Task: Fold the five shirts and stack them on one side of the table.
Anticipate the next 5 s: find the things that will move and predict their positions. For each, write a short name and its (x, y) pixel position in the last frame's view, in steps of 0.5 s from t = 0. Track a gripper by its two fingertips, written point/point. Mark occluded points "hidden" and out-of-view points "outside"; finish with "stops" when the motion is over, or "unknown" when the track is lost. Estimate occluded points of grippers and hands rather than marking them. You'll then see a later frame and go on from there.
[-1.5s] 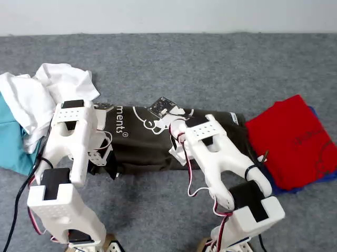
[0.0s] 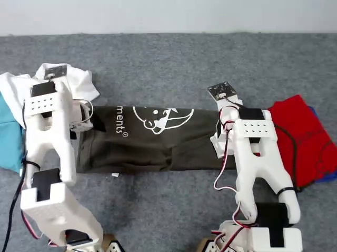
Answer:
dark olive printed shirt: (163, 139) (163, 139) (163, 139) (158, 139) (151, 139) (161, 140) (178, 140) (185, 138) (188, 138) (190, 138) (193, 137)
left gripper: (75, 139)/(105, 131) (76, 139)/(98, 134) (77, 140)/(90, 137) (74, 138)/(83, 136) (69, 133)/(76, 132) (95, 128)/(100, 128) (142, 125)/(146, 127) (179, 123)/(184, 125) (204, 123)/(209, 125) (215, 127)/(219, 129) (223, 128)/(227, 131)
right gripper: (237, 148)/(226, 151) (237, 148)/(226, 151) (237, 148)/(226, 151) (237, 148)/(226, 151) (237, 148)/(226, 151) (241, 149)/(230, 151) (267, 153)/(255, 152) (276, 155)/(264, 153) (278, 156)/(266, 154) stops

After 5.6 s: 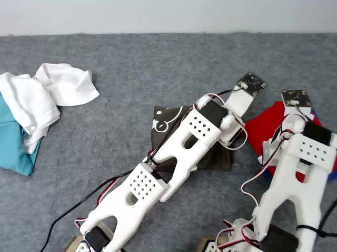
dark olive printed shirt: (194, 138) (194, 138) (194, 139) (194, 139) (194, 139) (194, 139) (194, 139) (194, 139) (195, 138) (206, 124) (220, 107)
left gripper: (223, 131)/(232, 138) (183, 103)/(200, 108) (143, 74)/(167, 79) (144, 90)/(165, 94) (146, 106)/(162, 109) (141, 108)/(158, 110) (118, 100)/(144, 102) (101, 131)/(125, 138) (96, 154)/(121, 161) (95, 161)/(120, 167) (95, 163)/(120, 169)
right gripper: (284, 159)/(272, 156) (256, 147)/(242, 148) (227, 135)/(212, 139) (229, 126)/(215, 130) (231, 118)/(217, 121) (235, 109)/(221, 112) (233, 135)/(218, 137) (224, 144)/(210, 146) (219, 143)/(212, 145) (229, 128)/(224, 128) (244, 109)/(238, 108)

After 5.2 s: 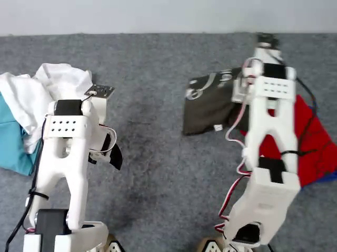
dark olive printed shirt: (225, 100) (257, 117) (283, 133) (287, 142) (289, 149) stops
left gripper: (95, 164)/(120, 170) (95, 164)/(120, 170) (95, 164)/(120, 171) (95, 166)/(120, 173) (95, 166)/(120, 173) (96, 167)/(120, 173) (96, 168)/(120, 174) (79, 160)/(103, 162) (52, 147)/(74, 141) (24, 133)/(45, 121) (22, 115)/(39, 103)
right gripper: (250, 101)/(244, 100) (288, 123)/(282, 121) (318, 144)/(313, 140) (318, 159)/(313, 154) (319, 168)/(314, 164) (308, 148)/(300, 143) (297, 128)/(286, 122) (291, 126)/(279, 120) (289, 136)/(276, 131) (287, 147)/(274, 142) (285, 150)/(272, 146)

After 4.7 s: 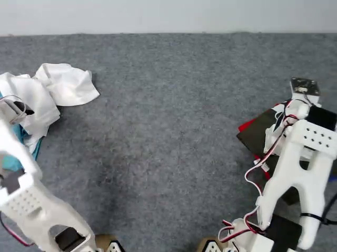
white printed shirt: (45, 98) (50, 93) (55, 88) (65, 82) (84, 92) (95, 108) (96, 113) stops
teal shirt: (13, 139) (17, 131) (20, 122) (28, 112) (57, 112) (67, 121) (73, 122) (73, 123) (47, 129) (32, 133) (32, 133)
left gripper: (13, 128)/(34, 112) (28, 107)/(43, 97) (43, 86)/(53, 81) (68, 69)/(74, 68) (109, 104)/(115, 105) (110, 157)/(117, 160) (86, 135)/(105, 138) (70, 129)/(84, 129) outside outside (93, 122)/(116, 118)
right gripper: (286, 151)/(273, 146) (284, 150)/(271, 146) (281, 148)/(269, 145) (280, 148)/(267, 144) (280, 148)/(267, 144) (280, 148)/(267, 144) (277, 152)/(265, 148) stops

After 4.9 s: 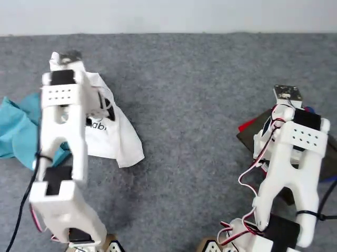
white printed shirt: (94, 116) (94, 110) (93, 104) (176, 110) (143, 130) (138, 134) (137, 134) (139, 133) (141, 131) (149, 124) (143, 131)
left gripper: (90, 125)/(114, 120) (107, 111)/(122, 110) (124, 98)/(130, 99) (110, 38)/(122, 45) (135, 75)/(142, 79) (132, 91)/(138, 93) (118, 95)/(124, 96) (116, 95)/(121, 97) (116, 96)/(122, 98) (116, 96)/(122, 98) (108, 107)/(114, 108)
right gripper: (276, 154)/(264, 151) (276, 154)/(264, 151) (276, 154)/(264, 151) (276, 154)/(264, 151) (267, 147)/(252, 146) (201, 136)/(185, 142) (172, 129)/(158, 137) (175, 124)/(165, 130) (183, 120)/(178, 123) (198, 102)/(184, 107) (165, 135)/(151, 145)

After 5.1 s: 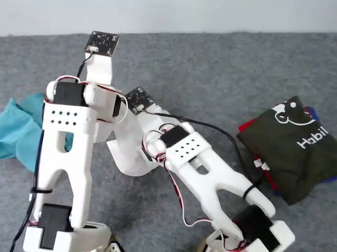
white printed shirt: (141, 133) (142, 133) (142, 134) (145, 133) (149, 130) (156, 124) (169, 130) (184, 149) (187, 151) (180, 139) (168, 125)
left gripper: (106, 109)/(112, 111) (108, 108)/(114, 109) (110, 107)/(116, 108) (111, 106)/(117, 108) (102, 104)/(108, 108) (80, 99)/(87, 109) (64, 99)/(72, 113) (60, 104)/(67, 121) (66, 107)/(74, 123) (79, 94)/(87, 105) (82, 74)/(89, 81)
right gripper: (157, 143)/(143, 155) (158, 145)/(148, 153) (160, 146)/(154, 151) (169, 136)/(164, 139) (200, 118)/(193, 121) (257, 100)/(245, 102) (306, 99)/(291, 105) (332, 124)/(321, 134) (336, 116)/(328, 120) (304, 65)/(292, 63) (254, 41)/(245, 41)

